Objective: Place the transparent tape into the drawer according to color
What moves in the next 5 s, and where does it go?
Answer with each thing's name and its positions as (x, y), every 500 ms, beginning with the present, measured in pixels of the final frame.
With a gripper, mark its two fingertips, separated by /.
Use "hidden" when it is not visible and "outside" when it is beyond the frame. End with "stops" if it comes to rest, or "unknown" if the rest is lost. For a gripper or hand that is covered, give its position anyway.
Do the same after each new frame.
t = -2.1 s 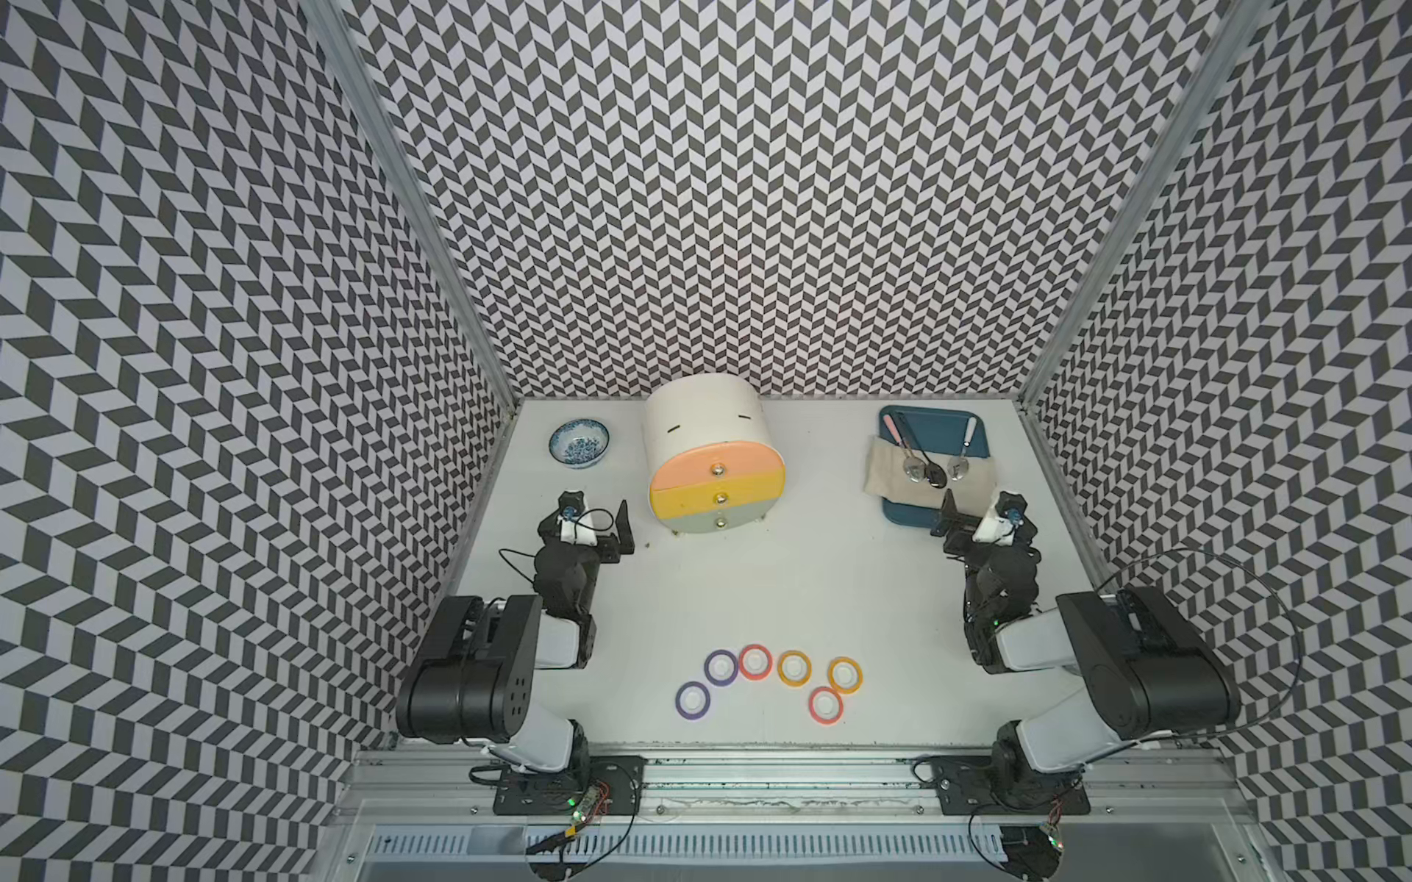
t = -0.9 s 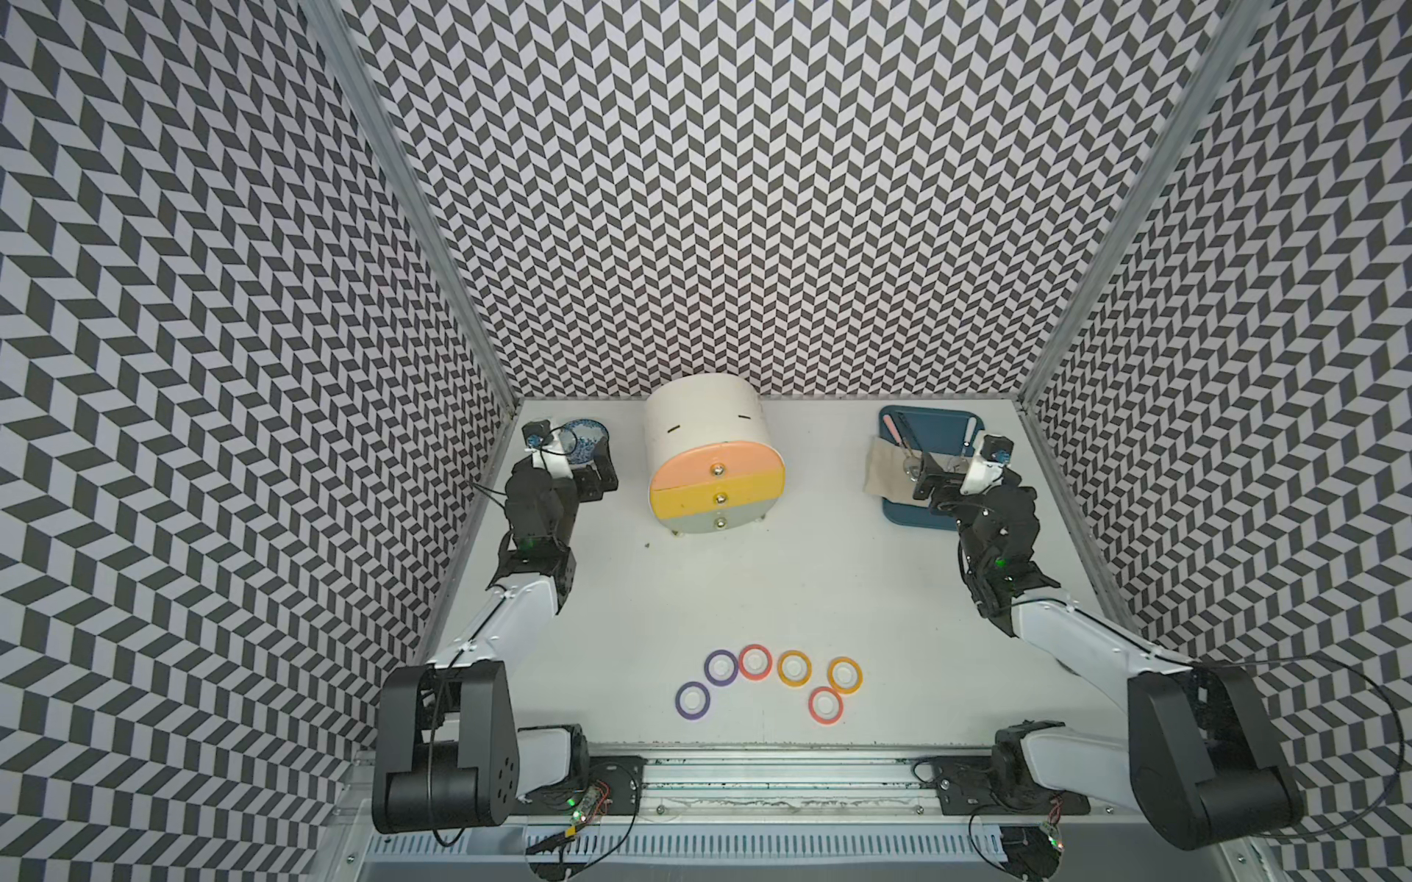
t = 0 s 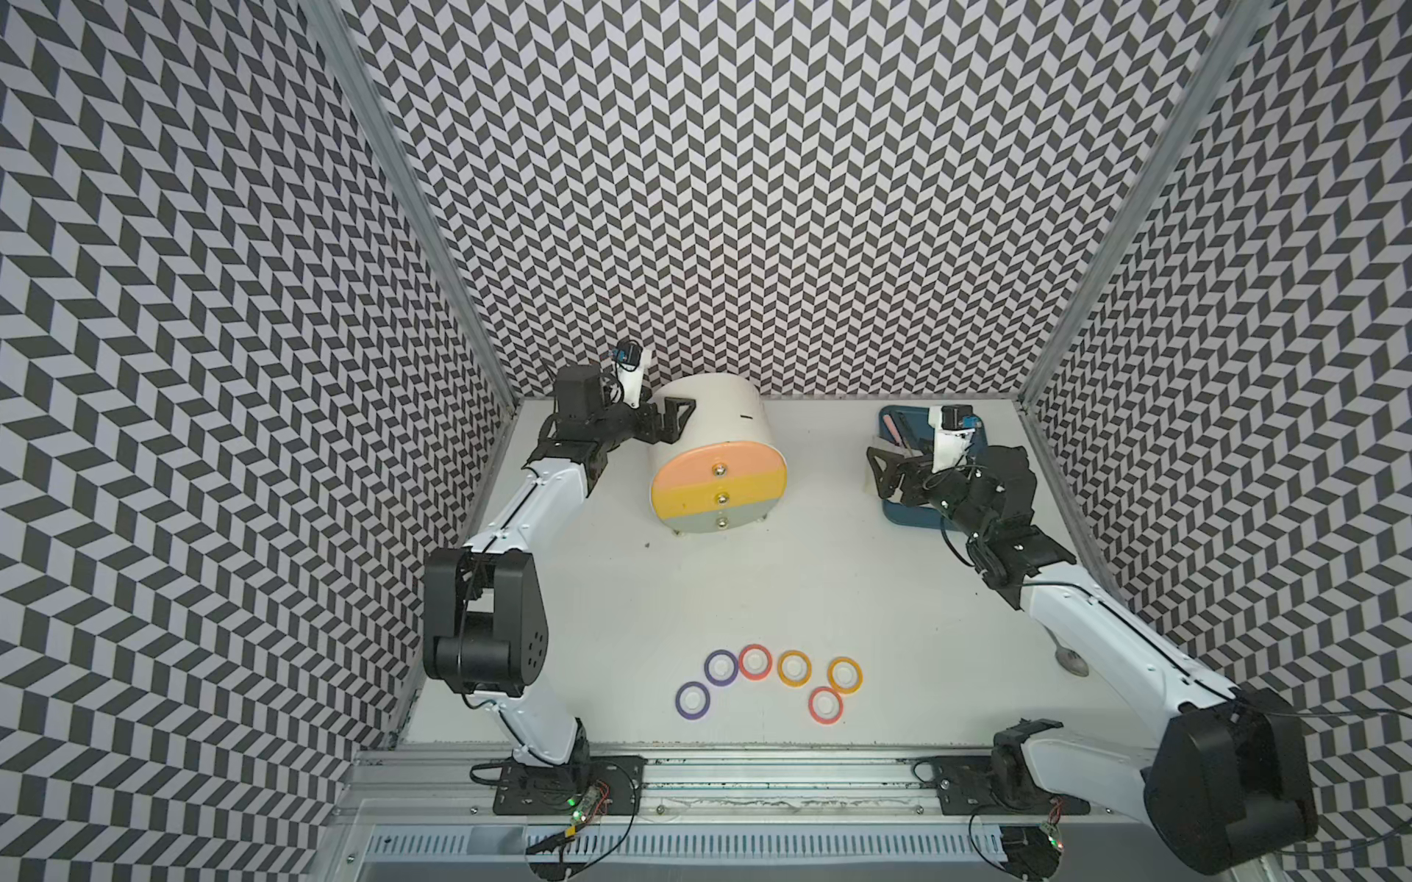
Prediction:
robot's left gripper: (650, 392)/(693, 404) (668, 394)/(706, 408) (673, 403)/(714, 416) (653, 431)/(691, 434) (663, 444)/(695, 444) (667, 450)/(698, 451) stops
robot's right gripper: (868, 451)/(917, 442) (861, 462)/(907, 452) (835, 473)/(878, 460) (748, 508)/(787, 491) (720, 485)/(765, 474) (722, 489)/(762, 483) (721, 480)/(757, 476) (729, 478)/(752, 476) (737, 484)/(744, 483) (737, 486)/(739, 486) (740, 493)/(780, 488)

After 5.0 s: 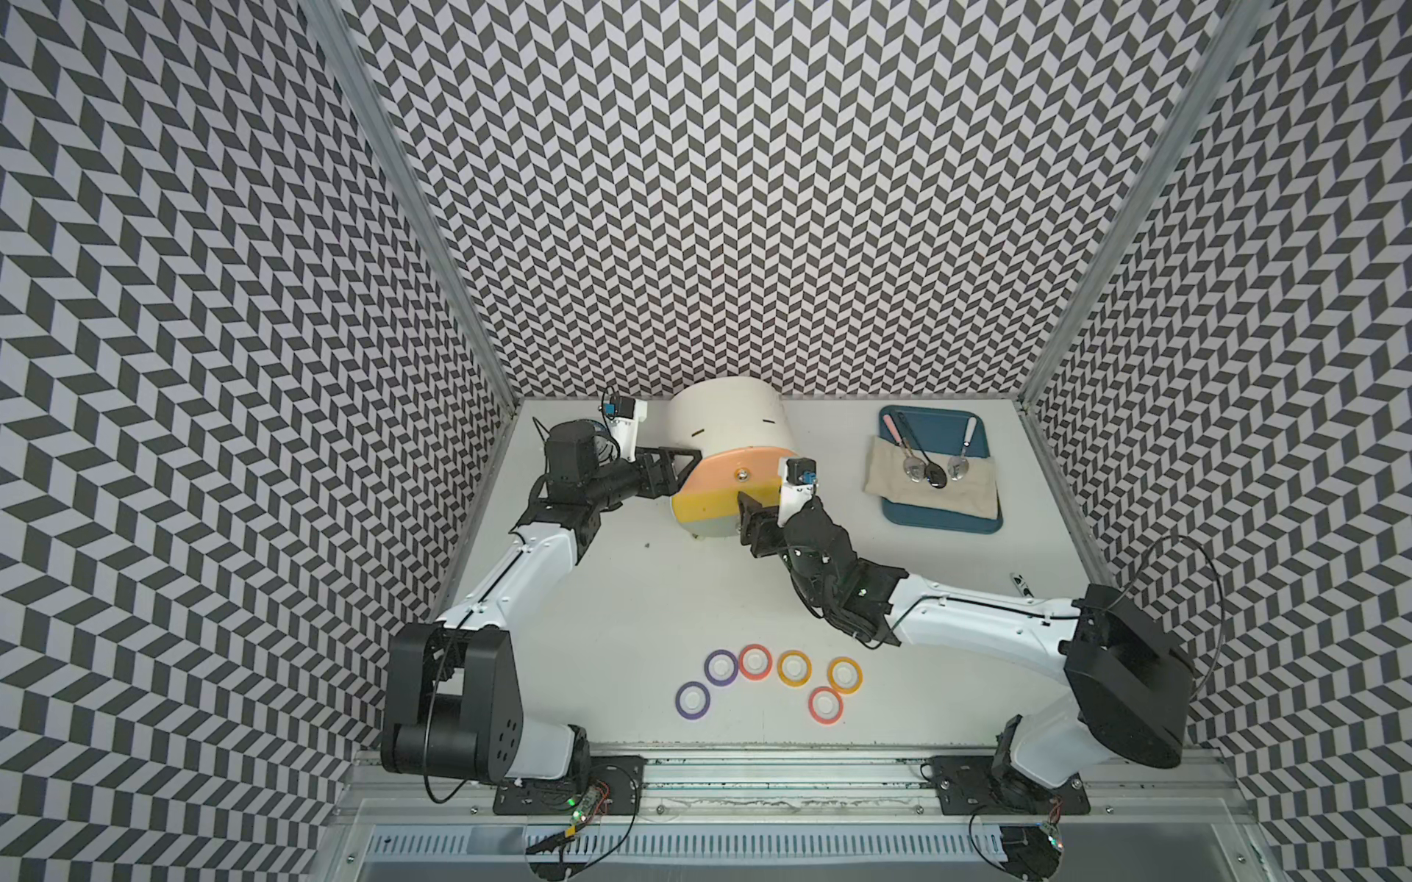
robot's left gripper: (672, 454)/(701, 456) (669, 455)/(699, 457) (667, 456)/(696, 457) (667, 457)/(696, 458) (667, 457)/(696, 458) (667, 457)/(696, 458) (667, 457)/(696, 458) (667, 457)/(696, 458) (666, 458)/(697, 459) (646, 467)/(685, 468) (629, 498)/(672, 494)
robot's right gripper: (740, 494)/(780, 488) (727, 473)/(766, 470) (731, 474)/(761, 472) (734, 470)/(752, 469) (736, 471)/(749, 470) (735, 481)/(748, 480) (737, 505)/(750, 504) (731, 517)/(756, 514) (724, 542)/(781, 528) (789, 603)/(842, 587) (828, 635)/(868, 627)

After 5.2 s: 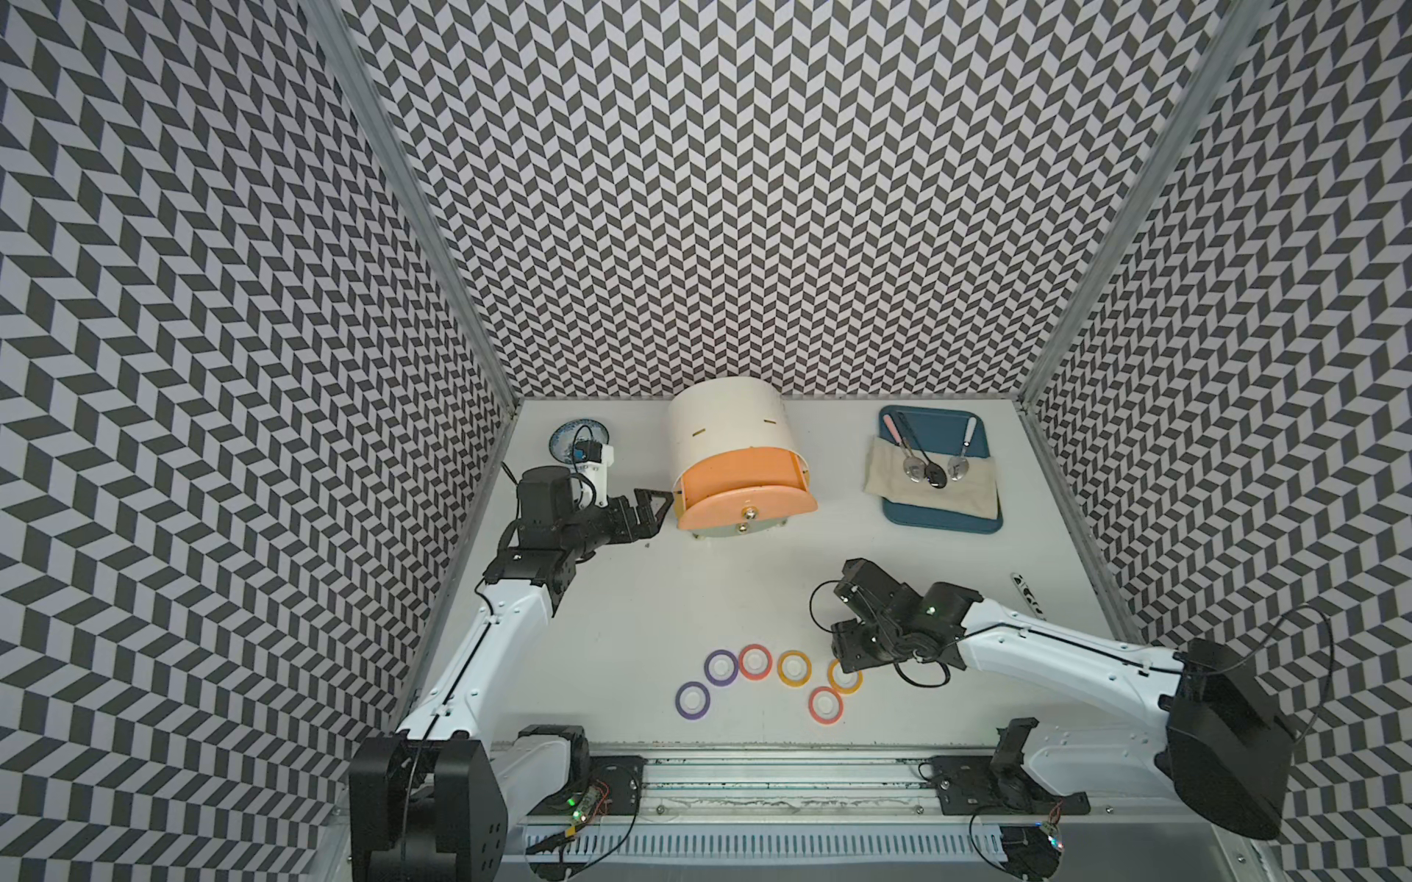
yellow-orange tape ring: (845, 675) (845, 675) (846, 677) (847, 679) (847, 682) (847, 682) (841, 666) (826, 614) (811, 567) (794, 529) (777, 491)
robot's right gripper: (835, 650)/(871, 642) (847, 674)/(876, 666) (845, 674)/(869, 665) (851, 680)/(867, 673) (852, 681)/(861, 676) (853, 679)/(861, 675) (849, 667)/(857, 663) (835, 618)/(844, 615) (822, 550)/(832, 547) (806, 467)/(816, 465) (776, 457)/(785, 455)

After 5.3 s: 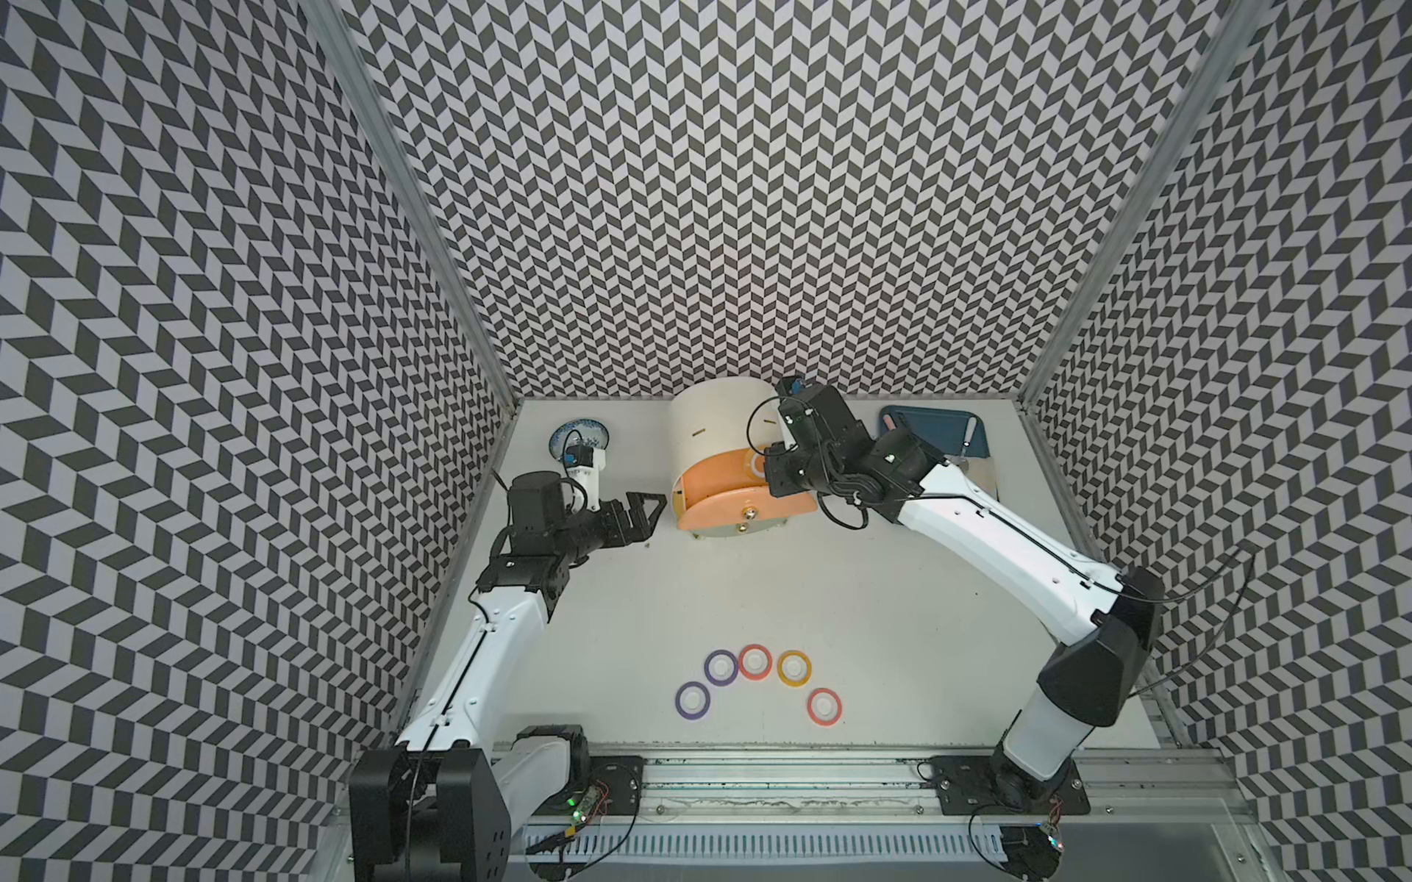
robot's left gripper: (622, 505)/(664, 499) (622, 506)/(664, 500) (623, 512)/(664, 505) (625, 531)/(666, 521) (622, 534)/(663, 523) stops
robot's right gripper: (769, 460)/(778, 458) (756, 463)/(782, 458) (781, 506)/(824, 493) (799, 639)/(843, 612) (780, 691)/(813, 656) (777, 702)/(799, 670) (776, 702)/(794, 672) (782, 705)/(798, 675) (780, 704)/(790, 684) (783, 699)/(788, 689) (785, 693)/(789, 683)

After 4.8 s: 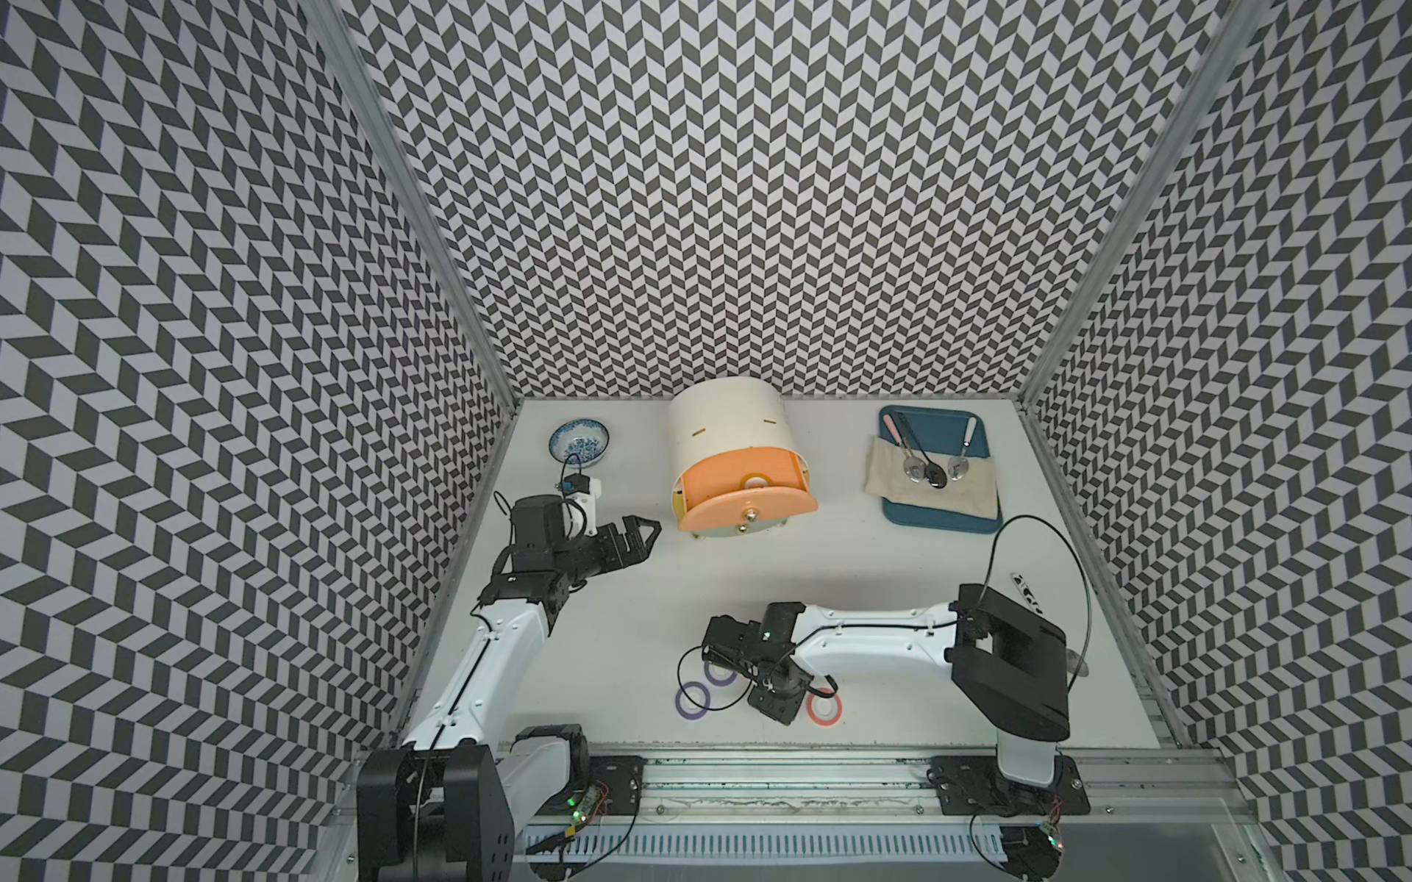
robot's left gripper: (617, 539)/(658, 527) (617, 539)/(658, 526) (617, 539)/(658, 526) (617, 539)/(658, 526) (620, 539)/(660, 527) (621, 542)/(660, 530) (623, 540)/(662, 529) (623, 541)/(663, 530) (621, 536)/(660, 525) (618, 477)/(656, 466) (659, 448)/(697, 440)
robot's right gripper: (783, 697)/(788, 687) (783, 682)/(788, 673) (774, 651)/(780, 642) (764, 607)/(770, 598) (764, 517)/(772, 510) (752, 462)/(760, 457) (735, 468)/(743, 463) (732, 476)/(740, 471) (719, 477)/(749, 458) (735, 512)/(786, 484) (736, 541)/(786, 523)

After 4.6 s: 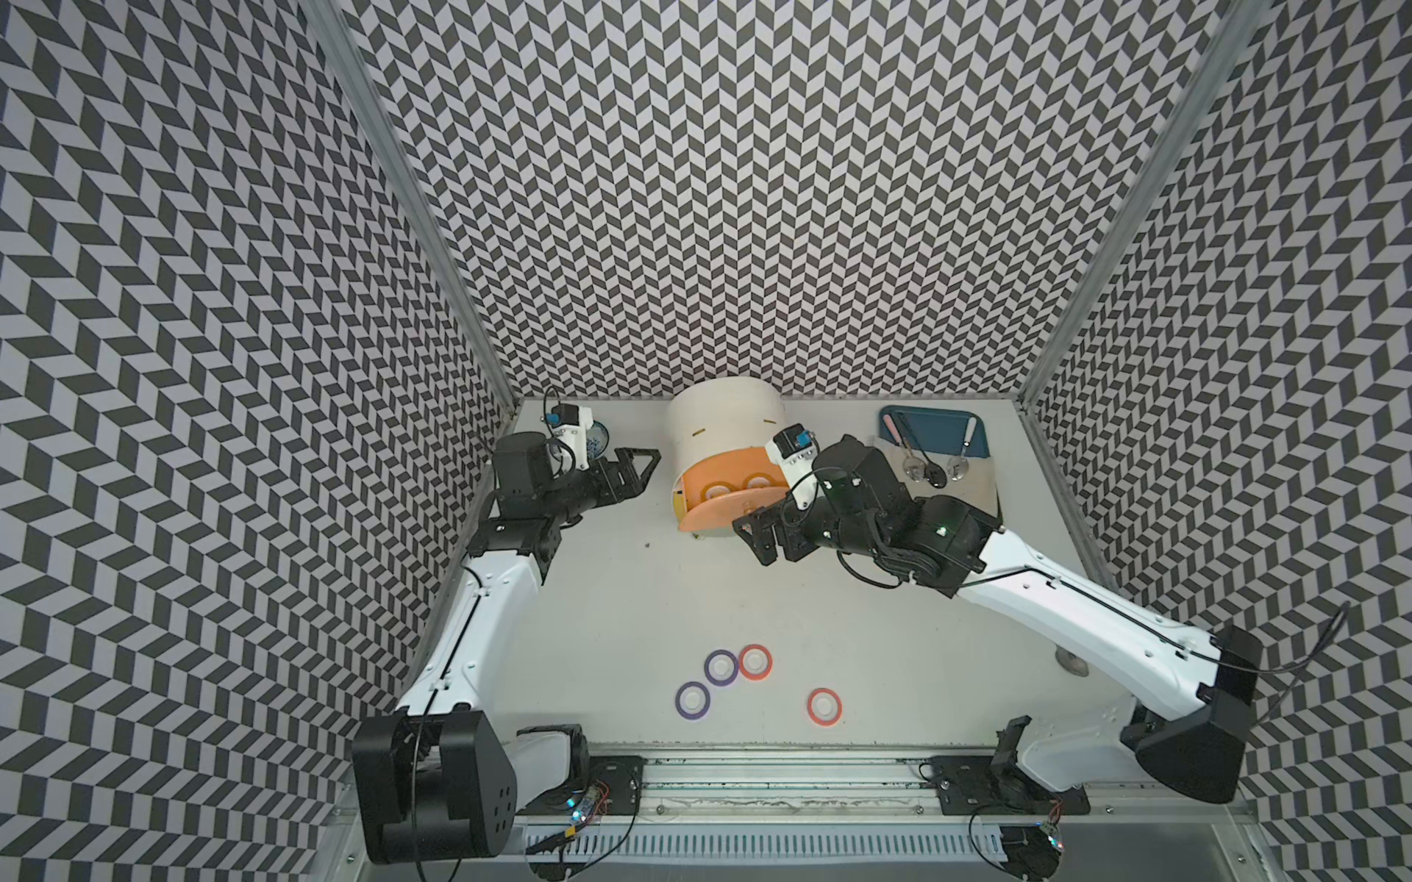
robot's left gripper: (621, 465)/(660, 455) (663, 449)/(700, 442) stops
robot's right gripper: (736, 524)/(788, 497) (737, 538)/(786, 521) (738, 518)/(780, 507) (737, 514)/(771, 506) (729, 494)/(762, 487) (726, 482)/(759, 476) (726, 475)/(758, 469) (724, 477)/(759, 471) (737, 509)/(774, 506) (746, 497)/(775, 501) (738, 501)/(763, 505)

